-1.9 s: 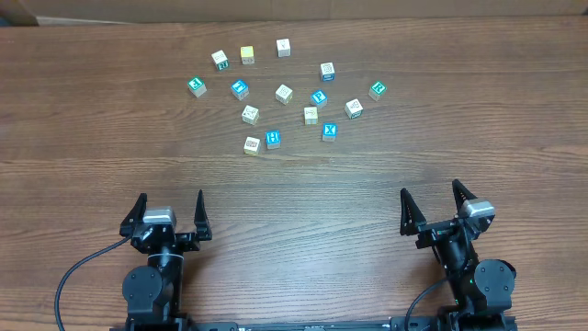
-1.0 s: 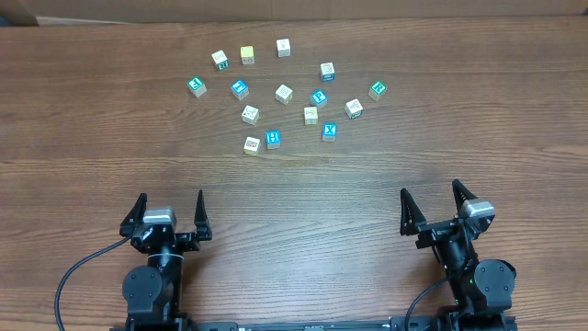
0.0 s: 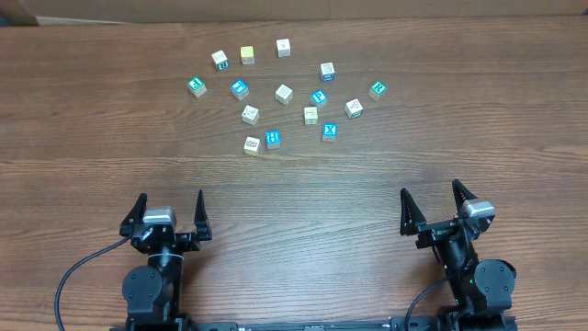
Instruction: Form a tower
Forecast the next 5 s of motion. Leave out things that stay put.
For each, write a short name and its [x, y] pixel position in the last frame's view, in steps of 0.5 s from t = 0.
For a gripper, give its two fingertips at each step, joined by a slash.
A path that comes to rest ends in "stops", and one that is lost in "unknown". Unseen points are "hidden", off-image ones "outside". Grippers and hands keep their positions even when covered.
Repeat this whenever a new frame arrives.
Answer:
robot's right gripper: [407, 190]/[452, 181] [407, 190]/[452, 181] [406, 190]/[452, 181] [407, 190]/[452, 181] [406, 190]/[452, 181] [406, 190]/[452, 181] [406, 190]/[452, 181] [407, 190]/[452, 181] [397, 198]/[441, 185] [431, 167]/[484, 160] [401, 146]/[445, 145]

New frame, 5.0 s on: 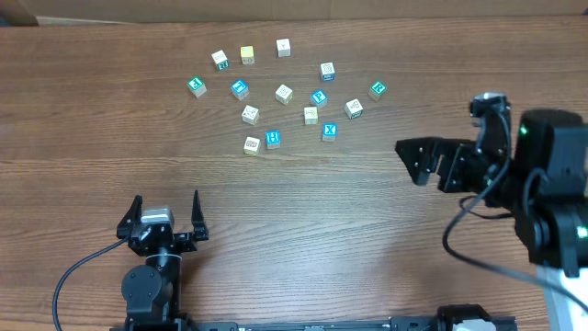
blue H letter block: [273, 140] [273, 140] [273, 140] [273, 140] [273, 140] [274, 140] [275, 141] [276, 142] [278, 144] [283, 145] [288, 154]
robot's right gripper: [401, 146]/[445, 145] [390, 128]/[438, 140] [312, 102]/[358, 104] [266, 124]/[304, 120] [261, 133]/[289, 128] [264, 133]/[285, 129] [271, 138]/[287, 135] [273, 138]/[286, 136] [274, 142]/[286, 140] [280, 144]/[288, 142] [288, 150]/[296, 150]

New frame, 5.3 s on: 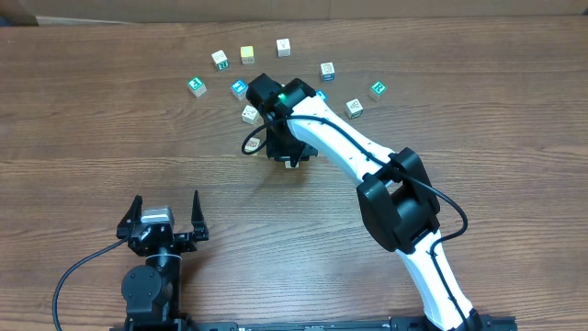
white picture block with yellow side: [252, 146] [252, 146] [252, 146] [252, 146] [252, 146] [252, 146] [252, 146] [254, 147] [257, 147] [259, 147] [267, 142]
robot's right gripper: [290, 157]/[298, 156] [288, 159]/[298, 159] [284, 160]/[301, 159] [287, 161]/[299, 160] [276, 150]/[302, 149] [241, 113]/[285, 117] [242, 134]/[271, 137] [250, 141]/[266, 142] [252, 143]/[267, 144] [257, 145]/[267, 145] [265, 142]/[276, 141]

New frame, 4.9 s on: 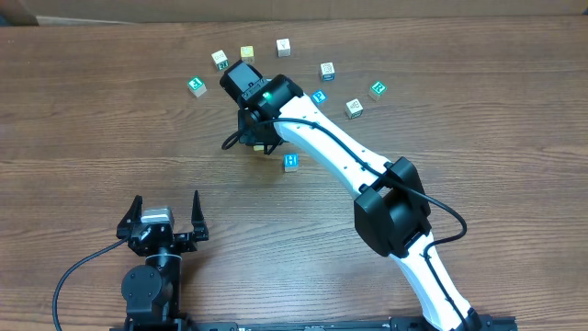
white picture block with yellow side: [260, 142] [286, 145] [300, 148] [302, 151] [303, 154] hidden hidden hidden hidden hidden hidden
robot's right gripper: [258, 137]/[268, 137] [296, 143]/[307, 142] [289, 144]/[301, 144] [297, 153]/[306, 153] [302, 149]/[310, 149] [299, 153]/[308, 152] [309, 135]/[320, 135] [300, 139]/[310, 138] [286, 139]/[296, 138] [282, 151]/[290, 150] [290, 147]/[298, 146]

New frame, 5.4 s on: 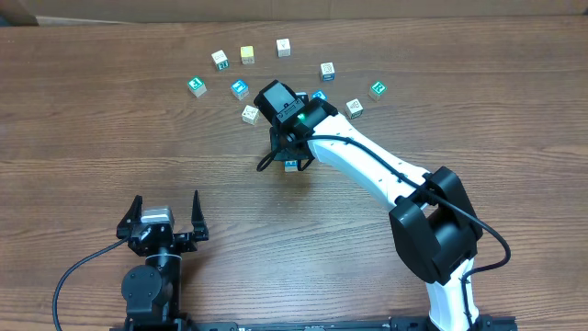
robot's right gripper: [289, 149]/[298, 148] [289, 150]/[297, 149] [289, 152]/[297, 151] [289, 152]/[297, 152] [289, 153]/[298, 153] [288, 153]/[299, 153] [288, 153]/[299, 153] [287, 152]/[299, 152] [281, 152]/[304, 152] [267, 139]/[306, 136] [294, 88]/[339, 89]

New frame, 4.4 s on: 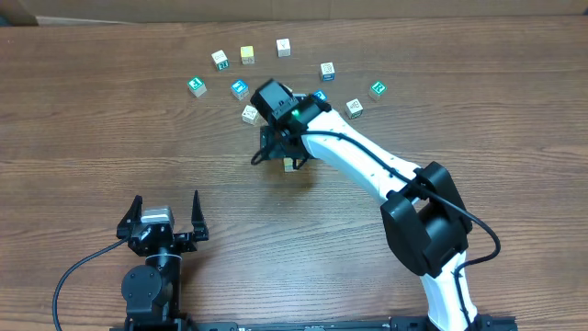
blue X letter block: hidden [329, 131] [329, 131] [330, 132] [331, 132] [332, 132] [335, 134] [326, 121] [299, 135] [292, 147] [291, 150]
robot's right gripper: [273, 149]/[310, 148] [281, 96]/[326, 95] [317, 98]/[353, 99] [322, 120]/[347, 120] [329, 129]/[345, 130] [329, 129]/[344, 129] [332, 131]/[342, 131] [324, 111]/[332, 111] [294, 132]/[303, 131] [288, 144]/[297, 143] [291, 142]/[300, 141]

